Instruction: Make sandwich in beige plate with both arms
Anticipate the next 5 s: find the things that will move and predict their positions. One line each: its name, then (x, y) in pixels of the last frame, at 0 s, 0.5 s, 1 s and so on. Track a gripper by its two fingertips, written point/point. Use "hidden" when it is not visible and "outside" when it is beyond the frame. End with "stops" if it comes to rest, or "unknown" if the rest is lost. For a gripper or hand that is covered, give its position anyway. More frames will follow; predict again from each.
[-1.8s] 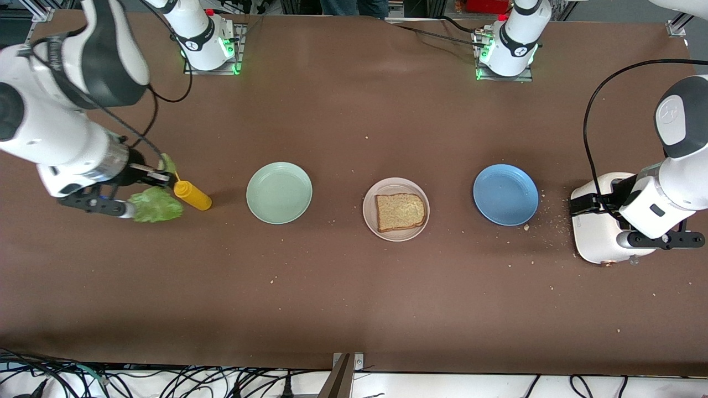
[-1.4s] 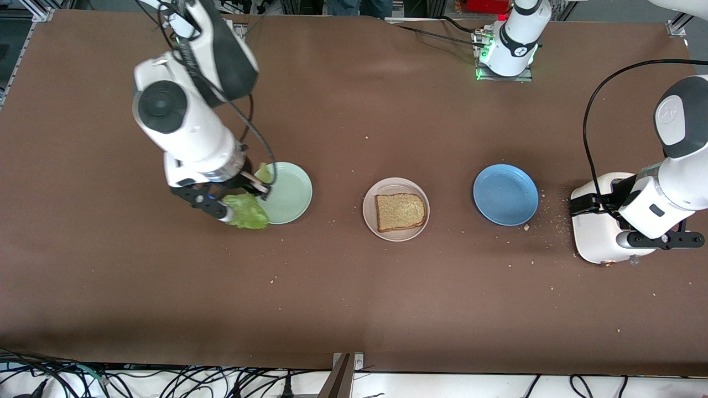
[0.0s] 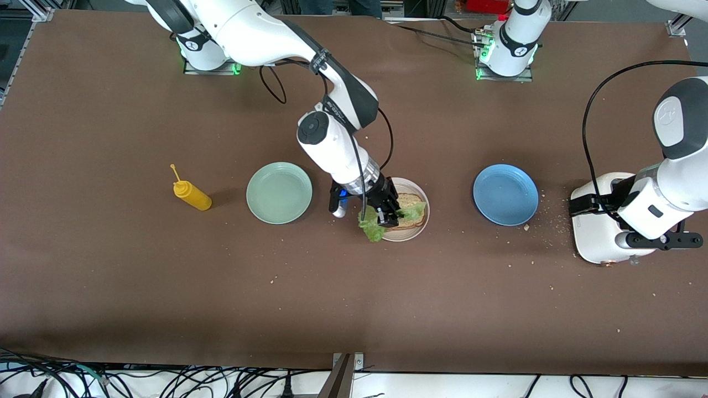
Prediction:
slice of bread: hidden (640, 201) (643, 200) (645, 199) (645, 199) (646, 199) (663, 195) (598, 193) (500, 198) (439, 195) (402, 200)
robot's left gripper: (571, 212)/(611, 212) (594, 212)/(633, 210) (627, 207)/(667, 205) (643, 197)/(682, 198) (635, 201)/(670, 201) (639, 201)/(648, 202) (674, 194)/(677, 194) (621, 188)/(625, 189) (507, 199)/(509, 200) (446, 198)/(447, 199) (407, 203)/(409, 203)
robot's right gripper: (401, 215)/(401, 219) (403, 210)/(403, 213) (401, 209)/(401, 212) (401, 204)/(401, 216) (401, 198)/(400, 221) (389, 199)/(389, 226) (332, 189)/(339, 219) (248, 181)/(271, 205) (173, 187)/(205, 201) (127, 194)/(162, 202) (102, 192)/(138, 197)

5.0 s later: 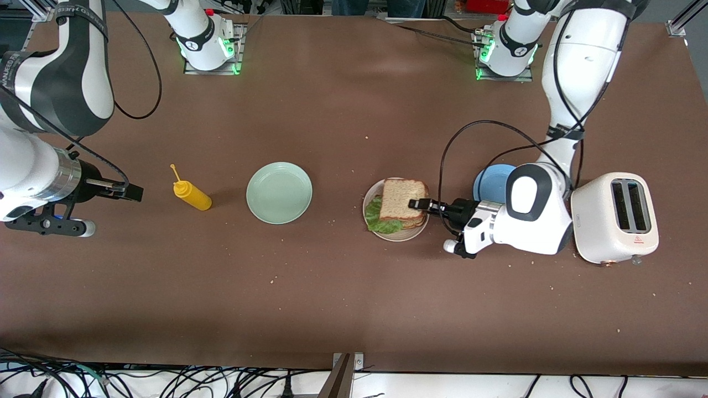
robot's left gripper: (409, 203)/(411, 204) (400, 203)/(402, 203) (393, 212)/(405, 215) (409, 222)/(426, 227) (439, 238)/(458, 240) (504, 240)/(532, 242) (560, 220)/(597, 223) (578, 208)/(617, 205) (602, 175)/(646, 172) (617, 140)/(664, 138) (609, 142)/(656, 141)
robot's right gripper: (102, 192)/(138, 197) (91, 193)/(124, 196) (78, 195)/(113, 195) (78, 195)/(116, 193) (79, 197)/(121, 195) (77, 198)/(119, 195) (73, 202)/(116, 199) stops

